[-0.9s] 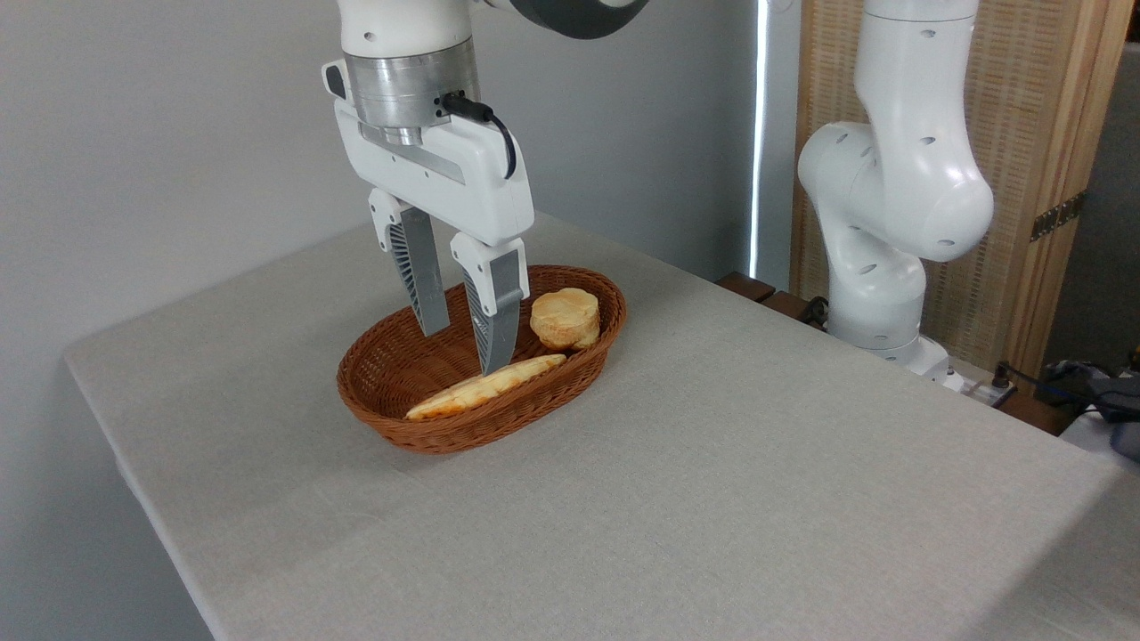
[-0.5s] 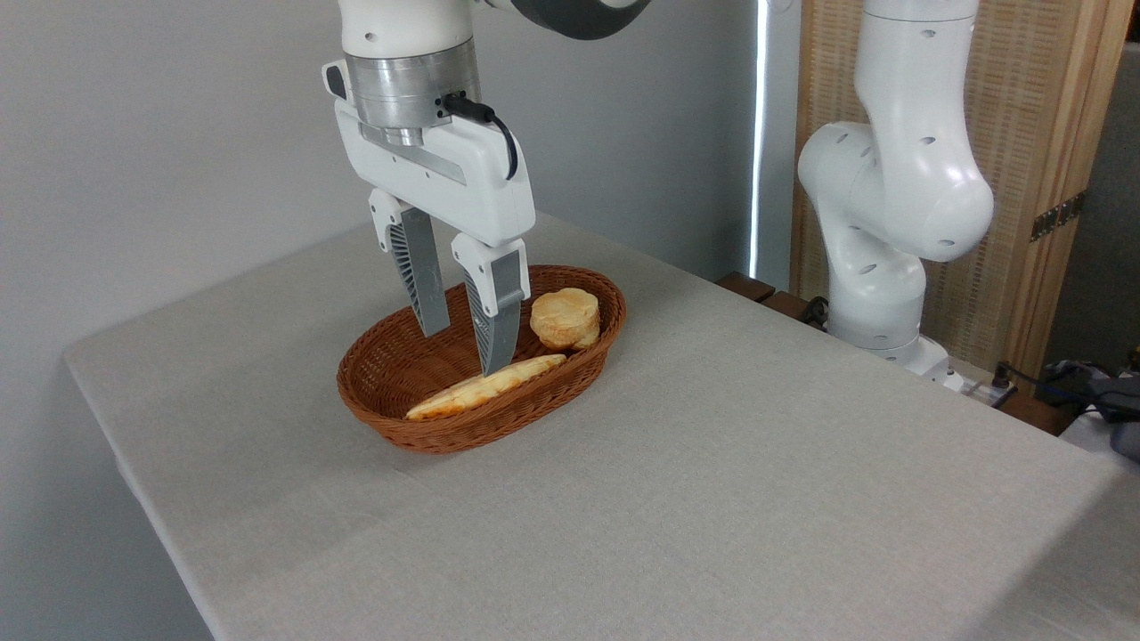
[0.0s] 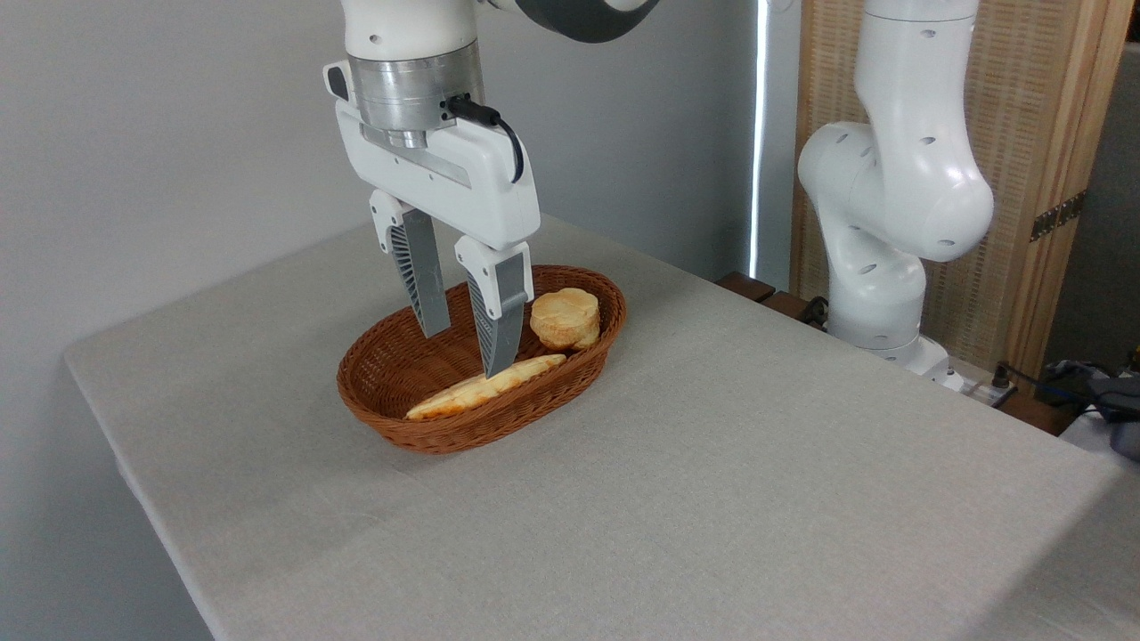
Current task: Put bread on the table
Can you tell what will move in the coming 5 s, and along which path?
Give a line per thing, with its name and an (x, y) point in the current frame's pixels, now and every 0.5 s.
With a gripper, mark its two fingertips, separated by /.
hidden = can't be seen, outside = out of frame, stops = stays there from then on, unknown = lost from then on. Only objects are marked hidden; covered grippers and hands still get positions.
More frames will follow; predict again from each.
round bread roll: (565, 319) (565, 319) (565, 319) (565, 319) (565, 319) (566, 319) (570, 321) (569, 322) (567, 321) (546, 311) (529, 309)
robot gripper: (493, 376)/(435, 335) (495, 375)/(436, 334) (497, 374)/(438, 333) (514, 339)/(466, 307) (531, 304)/(493, 281) (563, 314)/(529, 291) (579, 334)/(545, 311) (579, 338)/(545, 315) (574, 337)/(549, 320) (549, 322)/(531, 309) (531, 319)/(512, 305)

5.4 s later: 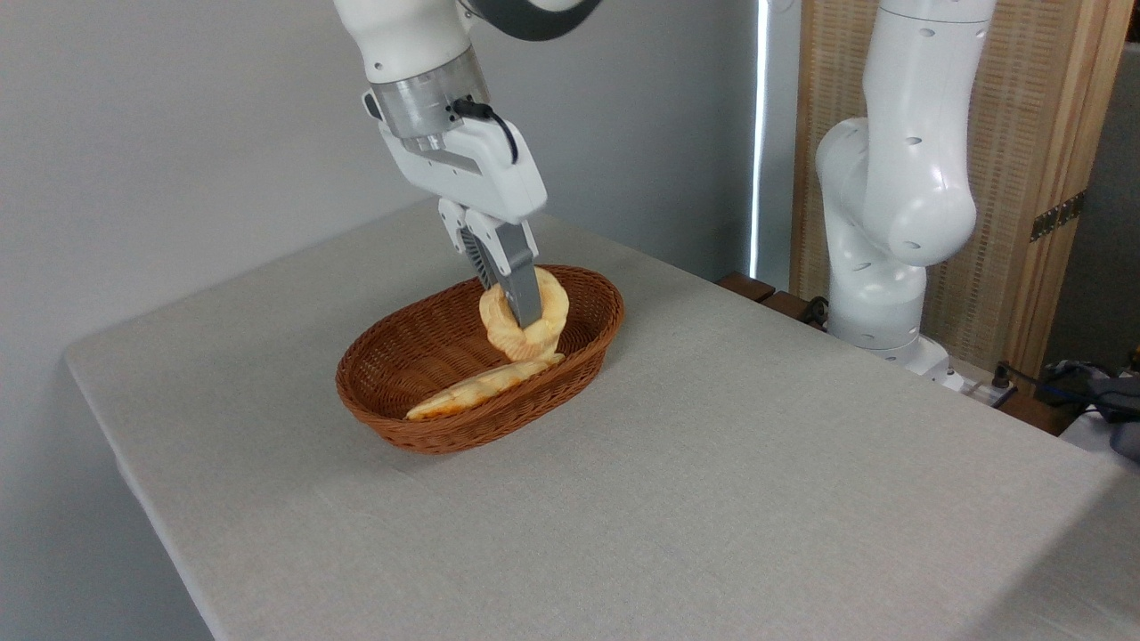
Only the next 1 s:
round bread roll: (524, 315) (538, 349) (623, 458)
robot gripper: (527, 326)/(506, 312) (545, 359)/(519, 342) (563, 372)/(512, 349)

